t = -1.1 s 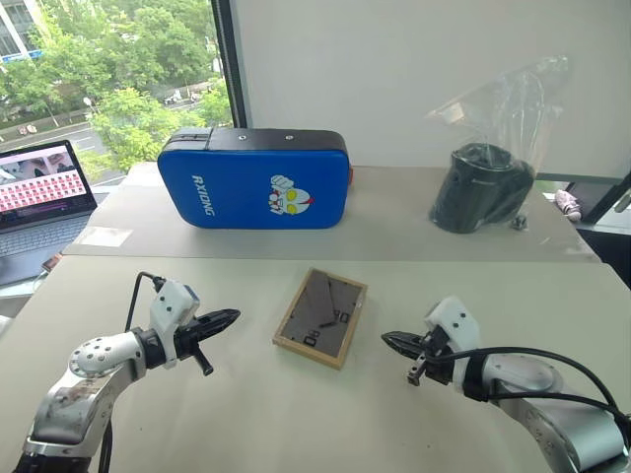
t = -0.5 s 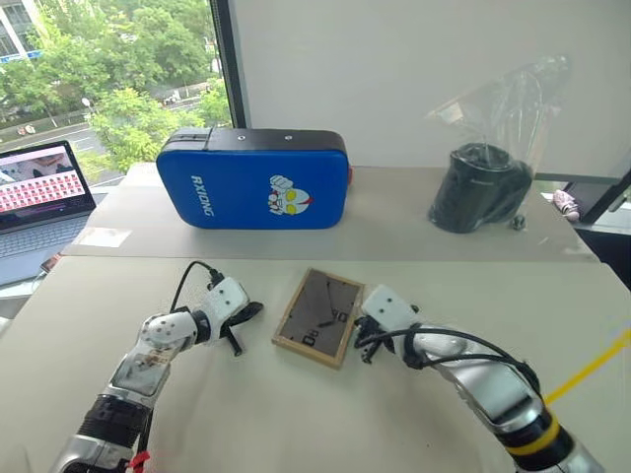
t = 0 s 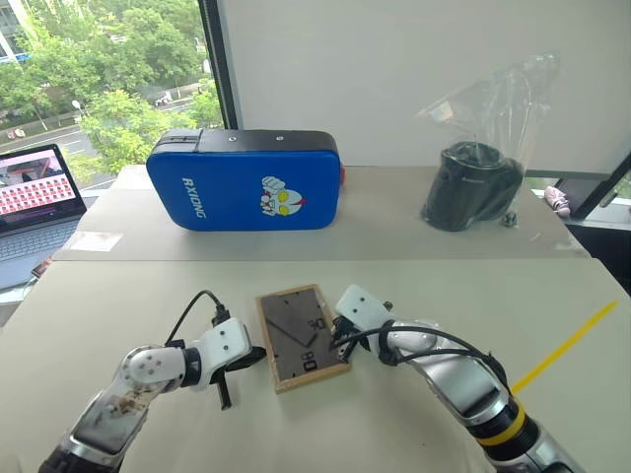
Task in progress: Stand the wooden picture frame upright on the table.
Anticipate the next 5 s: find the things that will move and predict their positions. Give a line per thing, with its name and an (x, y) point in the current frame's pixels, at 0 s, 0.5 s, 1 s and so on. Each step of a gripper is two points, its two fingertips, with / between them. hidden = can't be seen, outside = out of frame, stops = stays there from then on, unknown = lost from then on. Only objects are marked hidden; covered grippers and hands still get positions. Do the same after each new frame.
left gripper: (265, 350)/(266, 353) (257, 331)/(258, 334) (249, 320)/(251, 323) (233, 324)/(235, 333) (256, 318)/(253, 355) (288, 323)/(274, 355) (286, 339)/(279, 352) (287, 339)/(280, 352) (291, 341)/(284, 354) (297, 344)/(289, 357) (297, 341)/(289, 354)
right gripper: (332, 329)/(332, 332) (333, 340)/(333, 343) (333, 341)/(333, 344) (335, 338)/(335, 341) (332, 341)/(333, 344) (334, 339)/(335, 342) (356, 311)/(357, 314) (299, 301)/(279, 320) (305, 308)/(293, 320) (317, 311)/(312, 317) (328, 339)/(321, 319)

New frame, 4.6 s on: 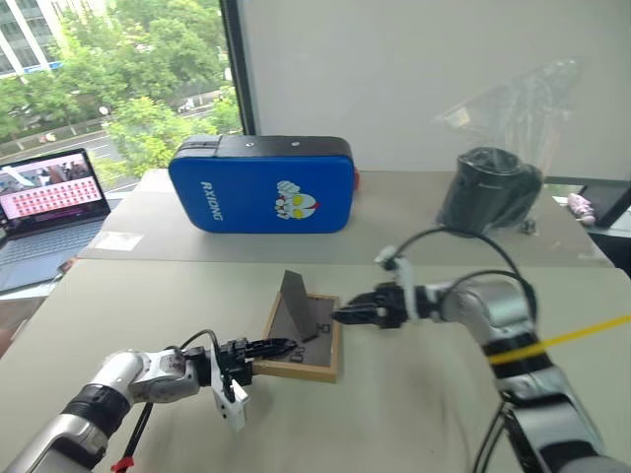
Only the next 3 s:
wooden picture frame: (300, 336) (298, 333) (297, 329) (306, 315) (328, 276) (334, 272) (331, 294)
left gripper: (298, 344)/(290, 357) (296, 340)/(288, 354) (295, 336)/(287, 350) (250, 299)/(261, 323) (215, 297)/(243, 324) (224, 313)/(255, 338) (240, 316)/(269, 344)
right gripper: (336, 310)/(330, 315) (326, 346)/(319, 320) (320, 351)/(313, 326) (326, 332)/(322, 316) (348, 280)/(341, 277) (355, 263)/(344, 275) (356, 278)/(346, 299)

